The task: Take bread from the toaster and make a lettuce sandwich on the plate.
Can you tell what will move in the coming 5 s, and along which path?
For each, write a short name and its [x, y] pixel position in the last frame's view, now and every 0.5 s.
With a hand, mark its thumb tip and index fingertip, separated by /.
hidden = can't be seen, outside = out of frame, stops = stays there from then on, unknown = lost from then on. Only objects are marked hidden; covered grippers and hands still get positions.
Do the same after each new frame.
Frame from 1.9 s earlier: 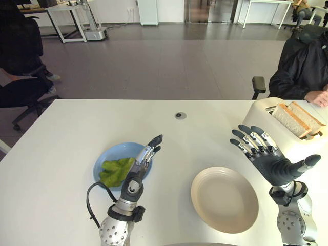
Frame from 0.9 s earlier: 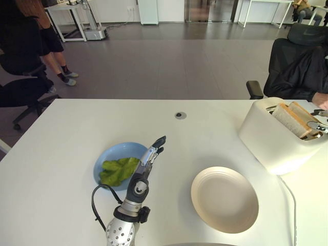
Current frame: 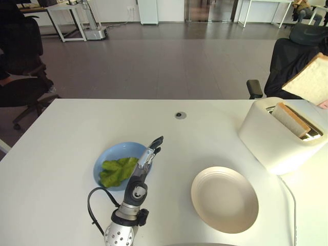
white bread slice: [312, 81] [259, 157] [232, 196] [225, 200] stops
green lettuce leaf: [120, 171] [120, 171] [120, 171] [120, 171] [121, 170] [122, 170] [122, 169] [121, 167] [122, 167] [121, 171] [155, 182]
left robot hand: [142, 187]/[162, 137] [188, 226]/[197, 160] [200, 238]/[206, 173] [156, 209]/[151, 167] [130, 186]/[120, 162] [125, 179]/[116, 163] [120, 179]/[113, 164] [121, 174]/[109, 156] [118, 175]/[111, 161] [114, 176]/[112, 164] [150, 182]/[150, 169]
right robot hand: outside [261, 168]/[251, 155] [242, 184]/[233, 173] [241, 175]/[218, 169] [242, 171]/[211, 166] [241, 174]/[209, 167] [240, 174]/[208, 166] [239, 173]/[207, 165] [239, 174]/[207, 165] [239, 173]/[206, 165] [245, 165]/[211, 156]

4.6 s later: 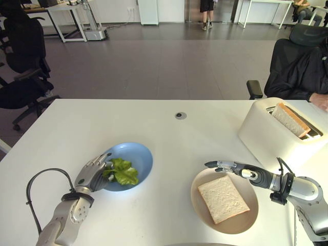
white bread slice: [289, 124] [289, 124] [289, 124] [289, 124] [289, 124] [290, 123] [301, 102] [275, 139] [245, 187] [231, 197] [229, 196]
green lettuce leaf: [120, 172] [164, 185] [208, 198] [226, 200] stops
left robot hand: [114, 176]/[112, 165] [159, 183]/[159, 171] [204, 190]/[207, 177] [223, 197]/[224, 172] [214, 193]/[214, 156] [198, 187]/[198, 145] [192, 186]/[191, 143] [195, 200]/[195, 145] [213, 227]/[217, 166] [225, 244]/[236, 196] [223, 244]/[233, 208]
right robot hand: [239, 173]/[206, 165] [246, 162]/[212, 154] [253, 152]/[218, 144] [256, 148]/[221, 141] [285, 131]/[274, 115] [297, 129]/[303, 112] [317, 108]/[320, 98] [293, 133]/[289, 120] [257, 174]/[247, 161] [239, 183]/[230, 172] [239, 188]/[231, 176]

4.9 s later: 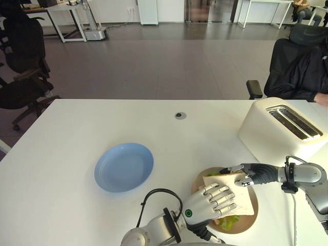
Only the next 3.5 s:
white bread slice: [223, 199] [224, 199] [224, 198] [217, 190] [204, 160] [196, 139] [195, 136] [195, 136]
white bread slice: [229, 196] [228, 195] [227, 194] [220, 186] [206, 157] [198, 136] [196, 132] [196, 132]
green lettuce leaf: [225, 198] [225, 197] [225, 197] [218, 189] [204, 159] [196, 138] [195, 135] [195, 135]
beige plate: [224, 200] [224, 199] [224, 199] [217, 190] [204, 161] [198, 140] [196, 137] [196, 137]
left robot hand: [225, 244]/[236, 206] [212, 242]/[220, 217] [199, 241]/[204, 229] [196, 230]/[199, 222] [192, 194]/[195, 186] [191, 176]/[194, 168] [190, 188]/[189, 167] [149, 181]/[170, 144]
right robot hand: [235, 183]/[228, 171] [254, 208]/[245, 196] [274, 232]/[263, 220] [263, 226]/[254, 215] [230, 191]/[225, 182] [211, 169]/[208, 162] [230, 167]/[216, 151] [260, 146]/[211, 131]

